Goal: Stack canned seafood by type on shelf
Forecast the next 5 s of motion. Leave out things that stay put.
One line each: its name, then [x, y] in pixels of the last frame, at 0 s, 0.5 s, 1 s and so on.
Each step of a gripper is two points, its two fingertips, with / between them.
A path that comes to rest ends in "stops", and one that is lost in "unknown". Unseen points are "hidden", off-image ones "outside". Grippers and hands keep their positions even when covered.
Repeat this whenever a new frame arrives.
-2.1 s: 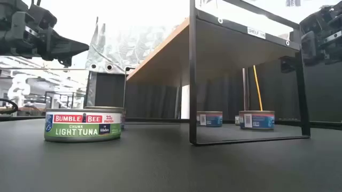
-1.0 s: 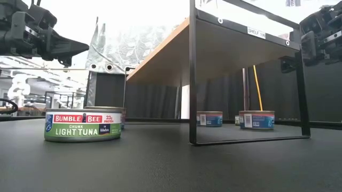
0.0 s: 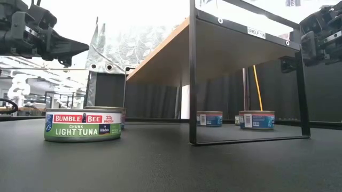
left gripper: [89, 47]/[69, 66] [89, 47]/[69, 66] [89, 47]/[69, 66] [89, 47]/[69, 66] [89, 47]/[69, 66] [89, 47]/[69, 66] [89, 47]/[69, 66] [89, 47]/[69, 66] [89, 47]/[69, 66] [87, 39]/[69, 60] outside
right gripper: [306, 64]/[283, 72] [306, 64]/[283, 72] [306, 64]/[283, 72] [306, 64]/[283, 72] [306, 64]/[283, 72] [306, 64]/[283, 72] outside outside [246, 0]/[270, 10] [238, 22]/[267, 34] [238, 20]/[266, 34]

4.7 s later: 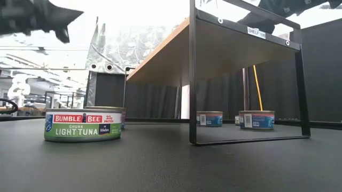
left gripper: [83, 12]/[68, 43] outside [109, 0]/[99, 16] [112, 12]/[96, 28] [110, 9]/[94, 30] [110, 6]/[93, 29] [112, 6]/[93, 30] [118, 11]/[96, 33] [119, 13]/[96, 34] [119, 15]/[97, 35] [120, 15]/[97, 35]
right gripper: [237, 23]/[266, 37] [239, 19]/[267, 33] [241, 15]/[267, 31] [246, 20]/[272, 38] [265, 9]/[286, 28] [300, 17]/[316, 34] [330, 28]/[341, 43] outside outside outside outside

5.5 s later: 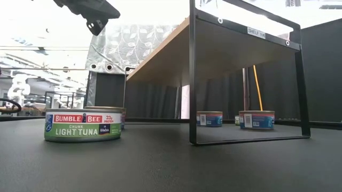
left gripper: [120, 15]/[97, 35] [120, 15]/[97, 35] [120, 15]/[97, 35] [121, 12]/[98, 34] [121, 13]/[98, 34] [122, 14]/[98, 34] [122, 14]/[98, 34] [121, 12]/[97, 33] [120, 11]/[97, 33] [119, 8]/[99, 30] [118, 3]/[102, 26]

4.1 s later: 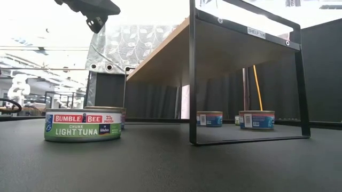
red-labelled seafood can: hidden hidden hidden hidden hidden hidden [172, 21] [163, 42] hidden hidden hidden
left gripper: [120, 11]/[97, 33] [119, 7]/[100, 29] [118, 3]/[102, 25] [115, 0]/[103, 21] [111, 0]/[101, 17] [106, 0]/[98, 11] [106, 0]/[95, 7] stops
right gripper: outside outside outside outside outside outside [174, 12]/[180, 29] [165, 34]/[169, 49] [165, 45]/[169, 57] [166, 48]/[169, 60] [166, 50]/[166, 61]

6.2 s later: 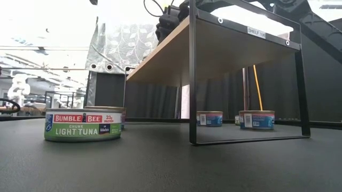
right gripper: [165, 52]/[144, 59] [172, 45]/[158, 52] [209, 3]/[216, 16] outside outside outside outside outside outside outside outside

